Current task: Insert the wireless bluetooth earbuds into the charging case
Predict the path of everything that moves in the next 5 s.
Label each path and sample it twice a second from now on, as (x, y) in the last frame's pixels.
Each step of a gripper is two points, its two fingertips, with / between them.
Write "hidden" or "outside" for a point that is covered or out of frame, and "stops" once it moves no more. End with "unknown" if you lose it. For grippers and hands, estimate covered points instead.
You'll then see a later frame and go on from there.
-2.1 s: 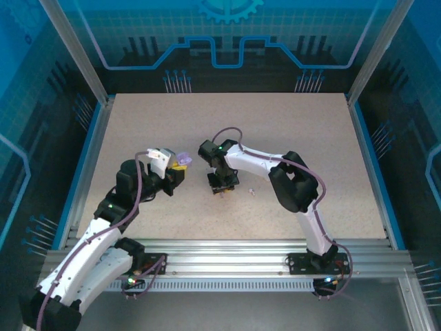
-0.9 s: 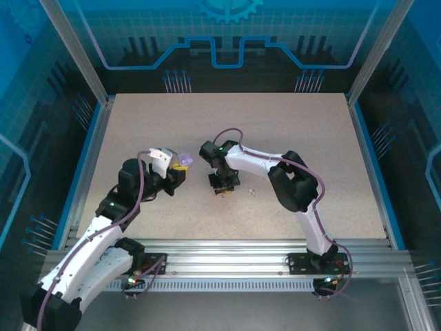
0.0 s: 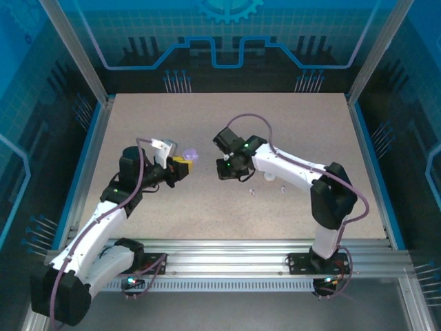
purple charging case: (191, 156) (197, 161) (198, 161) (195, 156) (194, 154) (194, 155) (195, 156) stops
robot's right gripper: (223, 176)/(227, 175) (224, 149)/(228, 148) (210, 145)/(213, 143) (201, 153)/(203, 150) (201, 152)/(203, 149) (200, 153)/(203, 150) (201, 153)/(203, 151) (202, 156)/(204, 153) (201, 159)/(202, 156) stops

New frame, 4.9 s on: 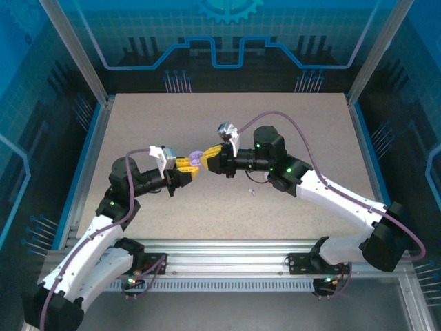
purple charging case: (196, 159) (197, 159) (199, 160) (201, 162) (201, 163) (202, 164) (203, 166) stops
purple earbud: (198, 159) (199, 161) (202, 162) (204, 164) (205, 165) (205, 165) hidden hidden hidden hidden hidden
robot's left gripper: (196, 164)/(198, 168) (197, 164)/(198, 168) (197, 165)/(199, 169) (200, 168)/(201, 172) (200, 169)/(202, 173) (200, 169)/(202, 173) (201, 169)/(202, 174) stops
robot's right gripper: (202, 160)/(204, 156) (202, 161)/(205, 156) (209, 159)/(212, 153) (217, 164)/(223, 148) (212, 183)/(211, 162) (210, 184)/(207, 163) (211, 183)/(207, 161) (215, 180)/(213, 162) (211, 179)/(208, 165) (209, 176)/(206, 167) (208, 173)/(207, 169)

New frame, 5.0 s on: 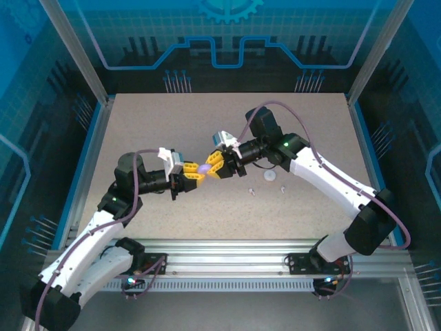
purple charging case: (205, 169) (205, 168) (200, 169) (194, 170) (194, 175) (194, 176) (195, 176) stops
robot's left gripper: (203, 171)/(205, 176) (194, 157)/(203, 177) (163, 143)/(182, 151) (155, 150)/(174, 151) (157, 152)/(176, 152) (156, 150)/(176, 150) (156, 150)/(176, 150) (158, 150)/(176, 151) (171, 151)/(189, 153) (189, 150)/(206, 154) (192, 153)/(209, 157)
robot's right gripper: (208, 173)/(207, 169) (209, 169)/(209, 166) (205, 170)/(206, 168) (194, 169)/(196, 168) (193, 174)/(195, 174) (193, 175)/(196, 175) (194, 175)/(199, 175) (199, 169)/(206, 169) (218, 155)/(227, 155) (261, 163)/(272, 165) (276, 168)/(291, 171)

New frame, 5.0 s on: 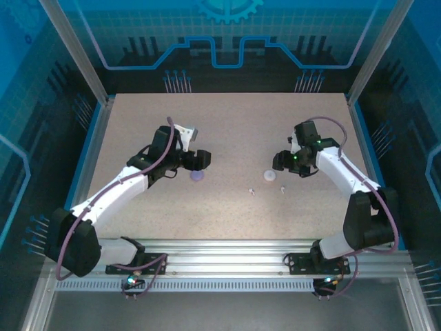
white charging case: (269, 175) (269, 175) (269, 175) (269, 175) (269, 175) (265, 169) hidden hidden (234, 161) stops
robot's left gripper: (192, 153)/(209, 157) (192, 153)/(209, 157) (191, 153)/(208, 157) (191, 154)/(208, 158) (190, 154)/(208, 158) (198, 157)/(213, 163) (215, 162)/(225, 176) (226, 163)/(232, 179) (224, 156)/(233, 171) (226, 157)/(233, 170) (228, 157)/(233, 167)
robot's right gripper: (276, 167)/(291, 170) (262, 169)/(278, 169) (260, 172)/(276, 170) (262, 176)/(275, 174) (264, 175)/(274, 174) (260, 167)/(269, 167) (246, 152)/(254, 152) (234, 156)/(241, 155) (232, 158)/(239, 157) (229, 158)/(236, 157) (228, 157)/(235, 156)

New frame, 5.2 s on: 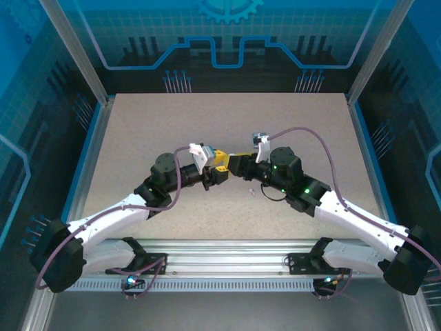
white charging case: (232, 161) (232, 161) (233, 168) (234, 173) (233, 173) (233, 172) (234, 174) (235, 180) (233, 187) (229, 185) (227, 183)
robot's left gripper: (227, 156)/(233, 166) (229, 160)/(232, 166) (230, 166)/(231, 171) (231, 171)/(232, 177) (231, 171)/(232, 177) (231, 171)/(232, 177) (231, 169)/(232, 181) (224, 166)/(228, 187) (221, 177)/(224, 195) (224, 178)/(226, 193) (226, 179)/(227, 191)
robot's right gripper: (228, 158)/(235, 157) (225, 160)/(237, 157) (246, 166)/(253, 151) (248, 177)/(245, 163) (242, 177)/(240, 164) (238, 178)/(236, 168) (238, 176)/(237, 172) (242, 183)/(242, 179) (238, 189)/(238, 184) (233, 189)/(233, 183) (231, 188)/(230, 183)

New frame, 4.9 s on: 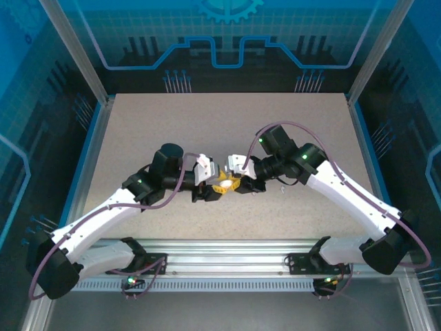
white charging case: (227, 183) (226, 183) (226, 182) (225, 182) (226, 181) (226, 180) (226, 180) (226, 177) (227, 176) (217, 167) (212, 165)
robot's left gripper: (226, 179)/(227, 191) (226, 177)/(228, 191) (226, 179)/(227, 191) (226, 182)/(226, 189) (226, 182)/(226, 187) (226, 181)/(226, 187) (226, 181)/(226, 187) (225, 180)/(226, 185) (225, 179)/(226, 185) (215, 169)/(218, 173) (210, 170)/(213, 174)
robot's right gripper: (231, 188)/(230, 183) (230, 187)/(230, 182) (231, 187)/(230, 182) (231, 190)/(230, 178) (234, 187)/(233, 172) (231, 185)/(230, 171) (230, 184)/(230, 170) (230, 178)/(231, 164) (235, 170)/(237, 155) (252, 173)/(258, 166) (255, 184)/(262, 182)

